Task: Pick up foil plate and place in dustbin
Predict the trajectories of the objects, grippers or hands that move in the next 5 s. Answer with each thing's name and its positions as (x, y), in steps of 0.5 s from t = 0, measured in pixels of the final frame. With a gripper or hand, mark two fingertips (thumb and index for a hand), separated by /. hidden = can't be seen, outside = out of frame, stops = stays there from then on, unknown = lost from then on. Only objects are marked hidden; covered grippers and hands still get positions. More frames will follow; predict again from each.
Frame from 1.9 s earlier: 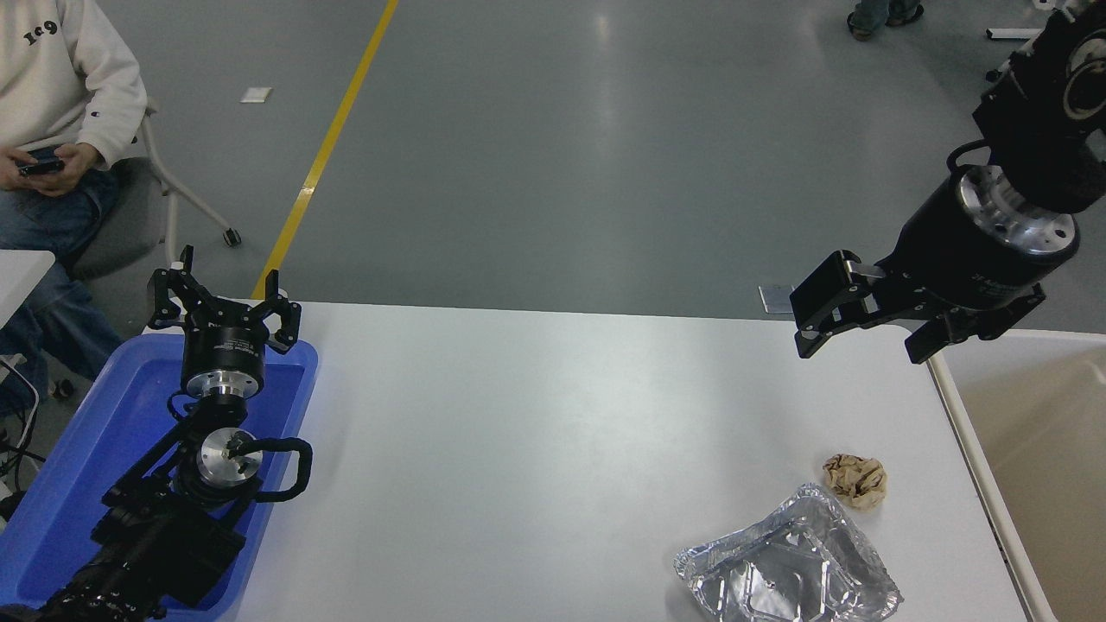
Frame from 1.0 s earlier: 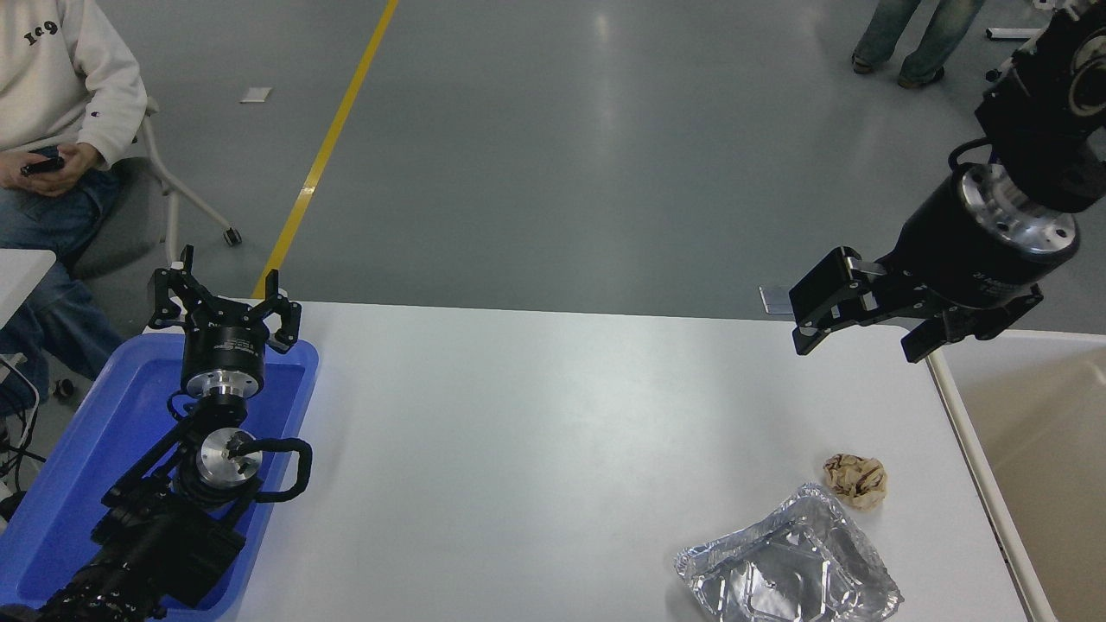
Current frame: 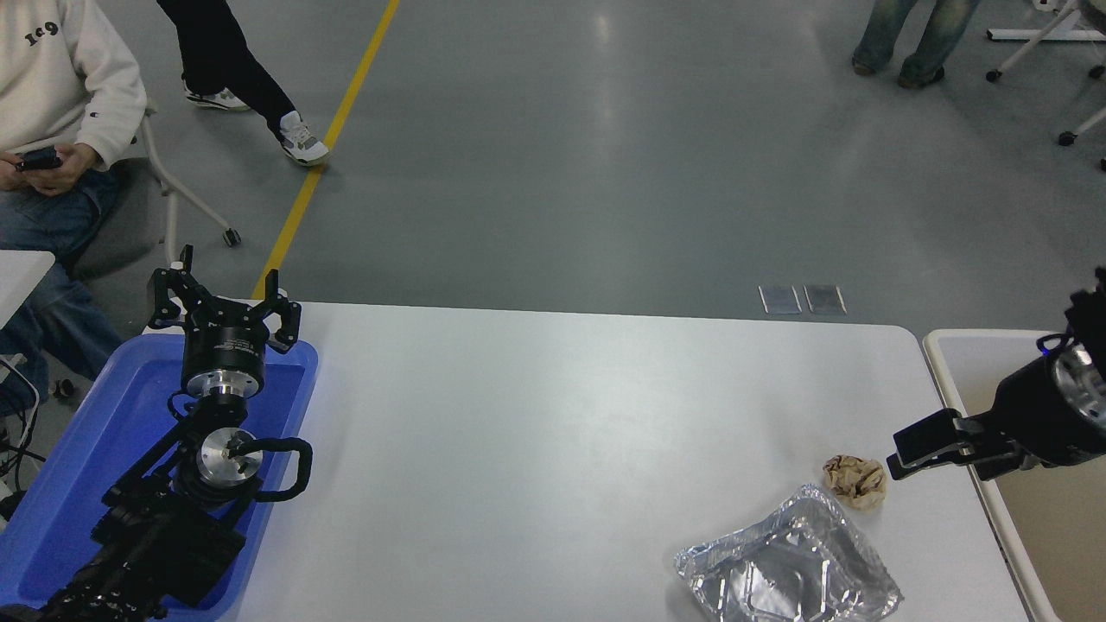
crumpled foil plate: (790, 567) (790, 567) (790, 567) (790, 567) (790, 567) (792, 565) (804, 559) (849, 524) (918, 388) (976, 254) hidden
seated person's left hand: (21, 159)/(36, 185) (26, 158)/(37, 185) (27, 155)/(38, 185) (38, 155)/(39, 185) (45, 152)/(40, 185) (46, 153)/(40, 185) (47, 155)/(40, 185) (44, 156)/(40, 185) (33, 161)/(40, 185) stops
standing person's left hand: outside outside (413, 79)/(411, 93) (492, 103)/(493, 116) (551, 104)/(552, 116) (560, 108)/(560, 121) (565, 121)/(563, 134) (563, 122)/(561, 136) (558, 112)/(556, 124) (547, 60)/(542, 70) (534, 5)/(524, 17)
standing person's right hand: outside outside (598, 9)/(598, 17) (652, 33)/(652, 45) (758, 87)/(757, 101) (766, 114)/(763, 127) (738, 113)/(733, 125) (730, 108)/(727, 120) (728, 96)/(724, 108) (740, 52)/(734, 62) outside
robot's right gripper: (900, 480)/(980, 478) (888, 506)/(959, 493) (848, 525)/(911, 508) (826, 546)/(886, 527) (821, 550)/(846, 541) (843, 548)/(843, 548) (872, 544)/(872, 544) (928, 526)/(928, 526) (996, 392)/(996, 392) outside outside

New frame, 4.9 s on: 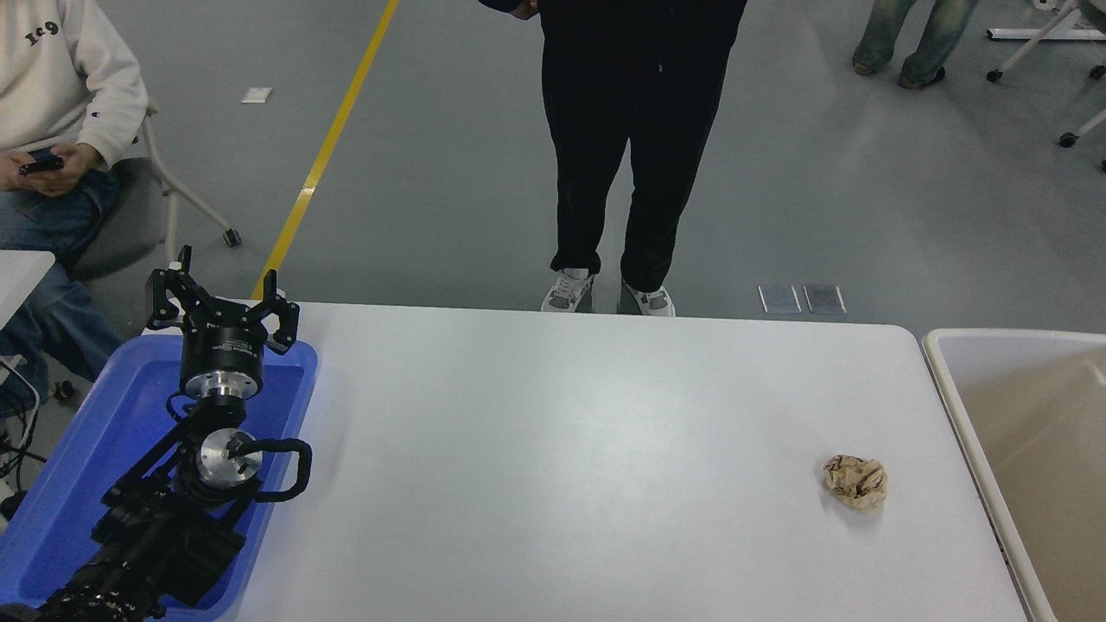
crumpled foil plate: hidden hidden (1104, 280) (1099, 419) (1052, 477) hidden hidden hidden hidden hidden hidden
robot's right gripper: outside outside outside outside outside outside outside (1087, 333)/outside (986, 298)/(1054, 337) (897, 287)/(975, 300) (854, 301)/(938, 298)

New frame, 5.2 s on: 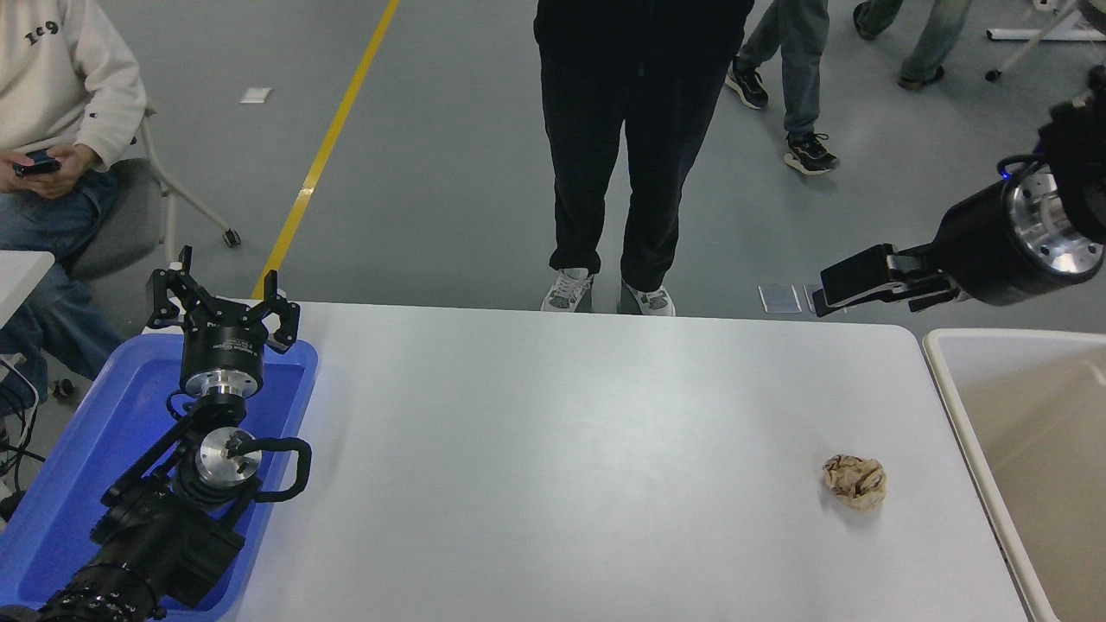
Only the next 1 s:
robot's right gripper: (824, 307)/(910, 303) (722, 324)/(815, 325) (745, 375)/(846, 383)

